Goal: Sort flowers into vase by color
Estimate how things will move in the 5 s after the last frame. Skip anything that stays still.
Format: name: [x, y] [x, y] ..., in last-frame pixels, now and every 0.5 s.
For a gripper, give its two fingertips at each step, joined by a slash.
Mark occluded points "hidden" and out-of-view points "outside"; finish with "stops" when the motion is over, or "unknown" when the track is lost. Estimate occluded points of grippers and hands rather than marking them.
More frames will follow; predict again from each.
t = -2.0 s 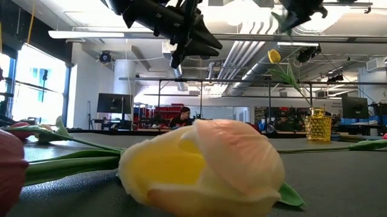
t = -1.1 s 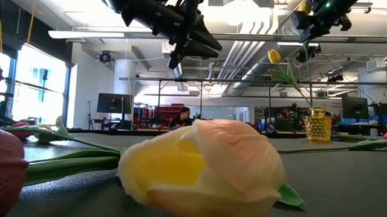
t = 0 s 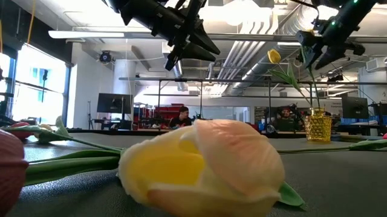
yellow tulip: [309, 63] [303, 70] [300, 72] stops
left gripper: [216, 60]/[220, 53] [216, 59]/[220, 53] [194, 79]/[200, 74] [175, 96]/[182, 92] [172, 98]/[178, 95] [174, 100]/[181, 98] [172, 134]/[180, 131] [172, 140]/[179, 139] [170, 136]/[178, 135] [169, 134]/[177, 133] [172, 139]/[178, 138]
right gripper: [305, 69]/[316, 69] [303, 38]/[315, 44] [300, 23]/[310, 32] [298, 19]/[306, 29] [296, 19]/[303, 29] [291, 12]/[297, 24] [290, 7]/[295, 21] stops

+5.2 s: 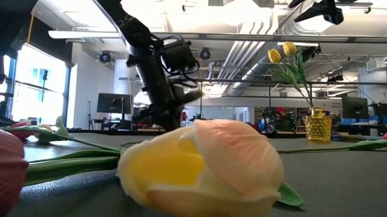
yellow tulip: [178, 141] [220, 39] [226, 21] [227, 21] hidden hidden [301, 21] [312, 36] [306, 52] [300, 67] [298, 73]
left gripper: [174, 140]/[178, 139] [222, 32]/[225, 30] [235, 2]/[236, 1] [235, 0]/[236, 0] [236, 15]/[237, 11] [235, 35]/[237, 27] [232, 46]/[234, 38] [229, 51]/[232, 44] [225, 59]/[228, 52] [221, 66]/[225, 60] [193, 88]/[199, 83]
right gripper: [288, 7]/[294, 21] [281, 1]/[285, 9] [244, 0]/[246, 0] [231, 0]/[233, 0] [243, 6]/[244, 8] [265, 17]/[267, 19] [294, 31]/[296, 34] [307, 40]/[311, 43] [308, 40]/[316, 43] [308, 39]/[322, 42] [307, 25]/[321, 30]

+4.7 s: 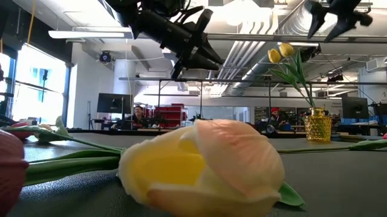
dark purple tulip: [39, 168] [39, 168] [39, 168] [39, 168] [39, 168] [39, 168] [39, 168] [40, 168] [51, 169] [115, 159] [255, 110]
peach and cream tulip: [207, 169] [207, 169] [207, 169] [207, 169] [207, 169] [207, 169] [207, 169] [210, 169] [226, 169] [264, 165] [334, 155]
left gripper: [219, 69]/[224, 63] [177, 101]/[182, 97] [144, 112]/[149, 109] [159, 105]/[164, 102] [174, 107]/[180, 103] [166, 118]/[176, 117] [156, 132]/[170, 131] [141, 148]/[160, 143] [135, 155]/[153, 151] [148, 150]/[156, 148] [184, 112]/[189, 110]
right gripper: [308, 39]/[324, 42] [305, 15]/[320, 22] [302, 15]/[315, 22] [296, 19]/[308, 27] [292, 21]/[303, 30] [291, 22]/[302, 30] [293, 24]/[304, 32] [298, 29]/[311, 37] [301, 31]/[315, 39] [300, 30]/[314, 39] [296, 27]/[309, 36]

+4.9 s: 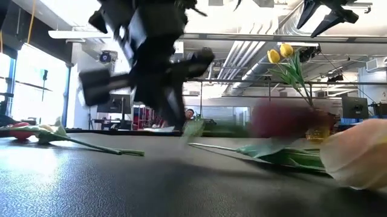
dark purple tulip: [263, 125] [224, 51] [211, 17] [216, 10] [221, 8] hidden hidden [305, 13] [327, 21] [327, 35] [332, 44]
peach and cream tulip: [336, 155] [329, 156] stops
left gripper: [180, 128]/[184, 127] [203, 47]/[206, 44] [218, 8]/[219, 7] [224, 0]/[226, 0] [227, 0]/[228, 0] [228, 0]/[229, 0] [229, 1]/[230, 0] [231, 3]/[232, 0] [230, 0]/[231, 0] stops
right gripper: [297, 29]/[311, 37] [290, 19]/[303, 28] outside outside outside outside outside [296, 8]/[298, 10] [322, 16]/[325, 18] [323, 34]/[327, 36] [328, 47]/[332, 48]

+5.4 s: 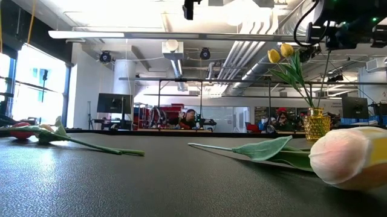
dark purple tulip: [330, 47] [332, 55] [330, 61] [328, 63] [334, 64] stops
left gripper: [227, 0]/[229, 0] [227, 0]/[229, 0] [227, 0]/[229, 0] [227, 0]/[229, 0] [227, 18]/[230, 13] [209, 63]/[214, 53] [178, 92]/[183, 86] [176, 92]/[180, 88] [172, 93]/[177, 89] [167, 97]/[172, 94] [161, 102]/[166, 99]
right gripper: [327, 49]/[331, 50] [323, 56]/[333, 56] [317, 46]/[331, 46] [309, 16]/[320, 17] [289, 8]/[297, 11] [269, 0]/[273, 5] [308, 13]/[318, 13] [327, 76]/[337, 76] [335, 104]/[349, 103] [332, 123]/[351, 122] [327, 143]/[349, 143]

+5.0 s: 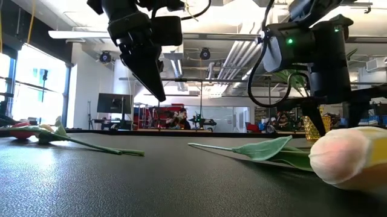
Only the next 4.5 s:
red tulip: [357, 146] [327, 140] [268, 99] [224, 30] [227, 4] [253, 4] [256, 13] [245, 21] [237, 27] [238, 29]
left gripper: [161, 102]/[166, 99] [170, 100]/[174, 96] [198, 75]/[201, 66] [233, 28]/[234, 15] [237, 6]/[236, 0] [237, 0]/[237, 0] [241, 0]/[241, 0] [241, 5]/[242, 3] [238, 13]/[240, 7] [236, 17]/[238, 10]
right gripper: [327, 143]/[349, 143] [315, 141]/[324, 141] [273, 101]/[276, 102] [229, 28]/[232, 29] [227, 0]/[230, 0] outside outside outside outside outside

